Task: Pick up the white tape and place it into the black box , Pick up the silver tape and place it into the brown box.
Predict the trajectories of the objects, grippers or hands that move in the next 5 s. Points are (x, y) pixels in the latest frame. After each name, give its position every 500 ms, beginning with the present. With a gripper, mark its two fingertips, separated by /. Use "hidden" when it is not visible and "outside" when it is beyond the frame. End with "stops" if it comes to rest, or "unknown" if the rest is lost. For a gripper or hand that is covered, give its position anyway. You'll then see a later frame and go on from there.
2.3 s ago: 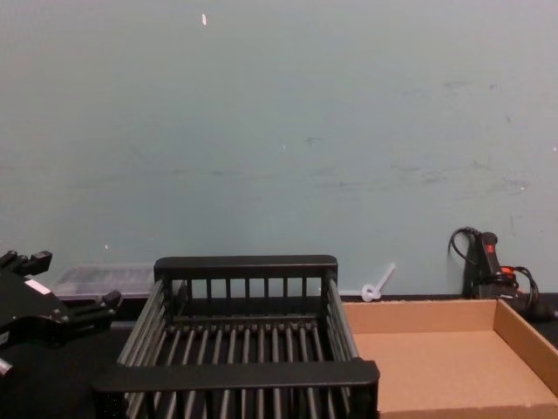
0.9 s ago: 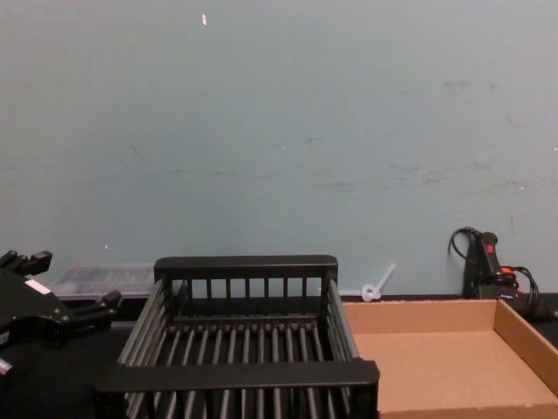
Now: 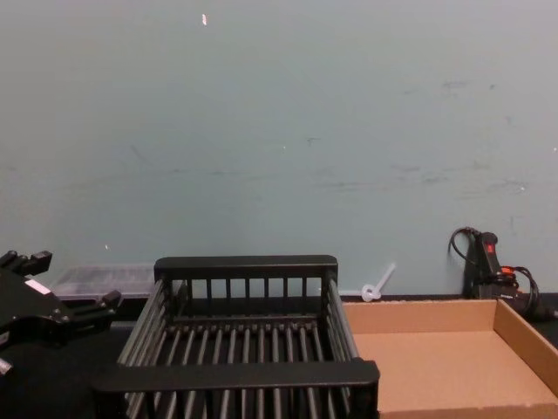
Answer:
white tape roll: hidden hidden hidden hidden (556, 394) (521, 362) (478, 322) (416, 307) (350, 297) (311, 297) (286, 314)
right gripper: outside outside outside outside outside outside (491, 292)/(498, 285) (438, 284)/(445, 277) (372, 274)/(379, 268) (333, 274)/(341, 268) (307, 277)/(317, 270)

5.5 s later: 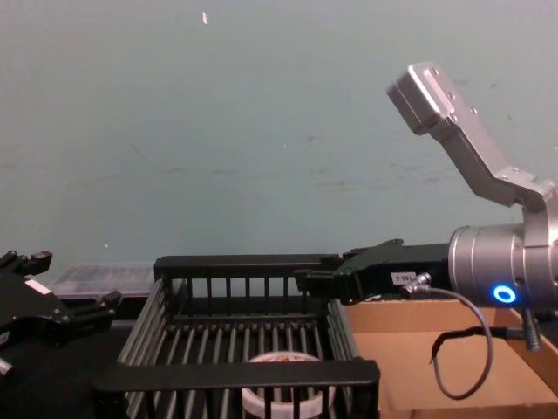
right gripper: (297, 281)/(324, 265) (287, 287)/(334, 260) (285, 288)/(337, 258) (334, 305)/(387, 272) (384, 322)/(436, 286) (424, 375)/(468, 353) (456, 417)/(494, 407) outside outside outside outside

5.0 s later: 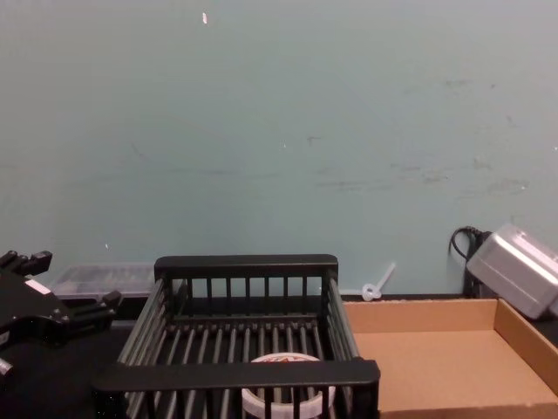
silver tape roll: hidden hidden hidden hidden hidden (445, 414) (472, 356) (483, 346) (484, 354) (483, 371) (482, 384)
right gripper: outside outside outside outside outside (446, 395)/(459, 384) (474, 337)/(488, 329) (485, 328)/(499, 323) (483, 331)/(502, 324) (474, 334)/(509, 321) (467, 336)/(515, 319)

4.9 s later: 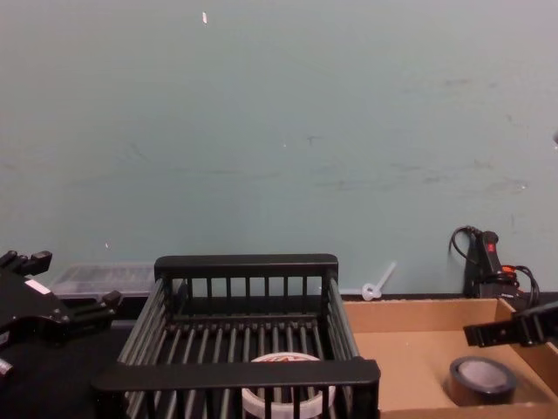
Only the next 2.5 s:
right gripper: (467, 336)/(514, 319) (466, 334)/(516, 318) (494, 319)/(521, 296) (539, 310)/(539, 281) (555, 315)/(553, 287) (555, 315)/(554, 287)

